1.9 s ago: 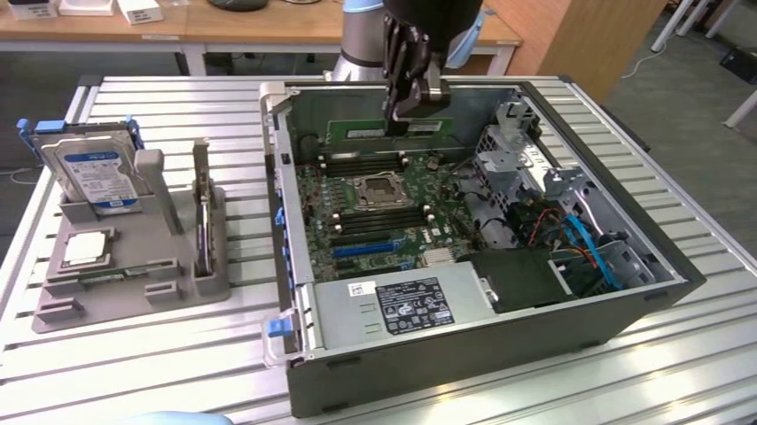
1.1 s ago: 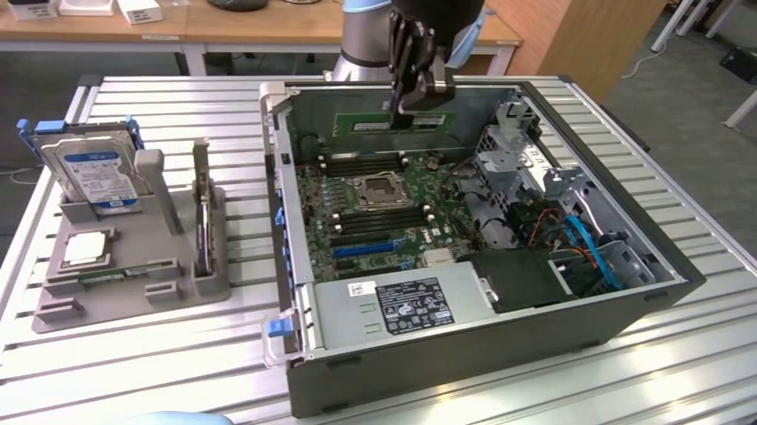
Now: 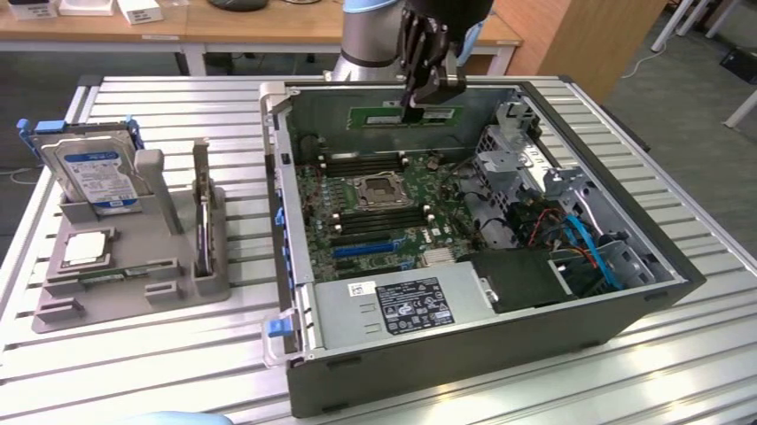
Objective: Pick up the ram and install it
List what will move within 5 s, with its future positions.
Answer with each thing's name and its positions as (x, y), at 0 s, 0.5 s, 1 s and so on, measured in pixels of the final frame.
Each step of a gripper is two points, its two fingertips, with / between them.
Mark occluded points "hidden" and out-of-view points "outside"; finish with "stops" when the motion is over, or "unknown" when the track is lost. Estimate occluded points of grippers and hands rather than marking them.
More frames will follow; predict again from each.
green RAM stick: (405, 117) (405, 121) (405, 126) (404, 132) (404, 138) (403, 144) (402, 148) (401, 149) (401, 151) stops
gripper: (408, 115)/(408, 117) (408, 119)/(409, 122) (407, 126)/(408, 128) (406, 132)/(406, 134) (405, 138)/(406, 140) (404, 144)/(405, 146) (403, 149)/(404, 151) (403, 150)/(404, 152) (402, 150)/(402, 152) stops

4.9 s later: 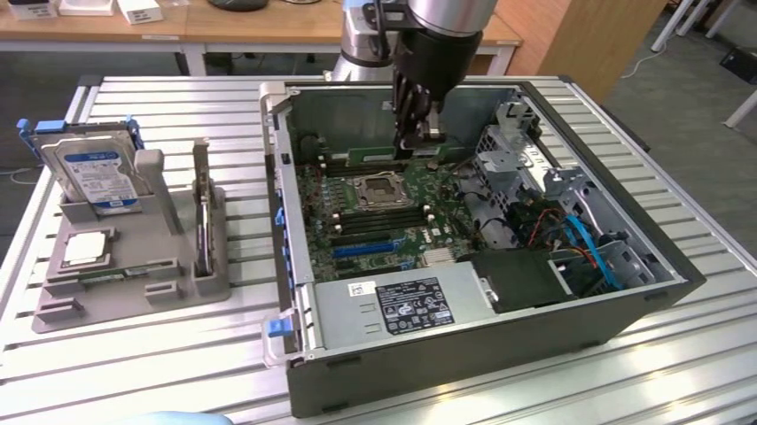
green RAM stick: (399, 155) (397, 159) (396, 164) (395, 169) (394, 174) (393, 179) (392, 182) stops
gripper: (399, 154)/(400, 156) (398, 158)/(399, 160) (397, 163)/(398, 165) (396, 168)/(397, 170) (395, 173)/(396, 175) (394, 178)/(395, 179) (393, 182)/(394, 184) stops

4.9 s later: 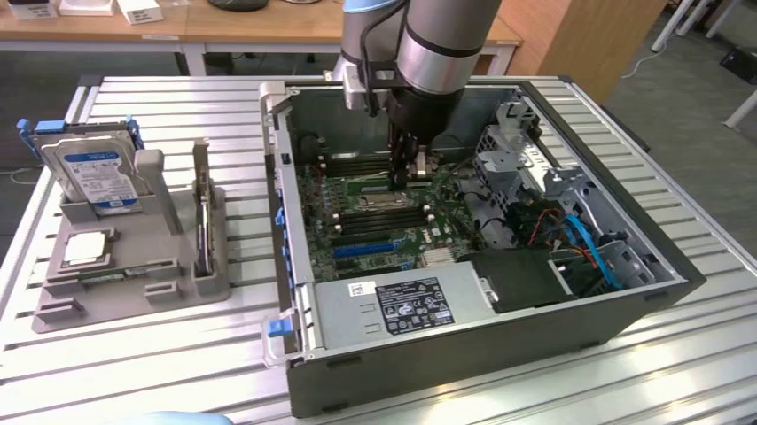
green RAM stick: (392, 187) (391, 189) (390, 192) (390, 194) (390, 197) (390, 198) (390, 200) (390, 202) (389, 205) stops
gripper: (394, 184)/(395, 186) (394, 187)/(394, 189) (394, 190)/(394, 192) (394, 192)/(394, 194) (394, 195)/(394, 197) (394, 195)/(394, 197) (393, 198)/(394, 200) (393, 200)/(393, 202) (393, 202)/(393, 204) stops

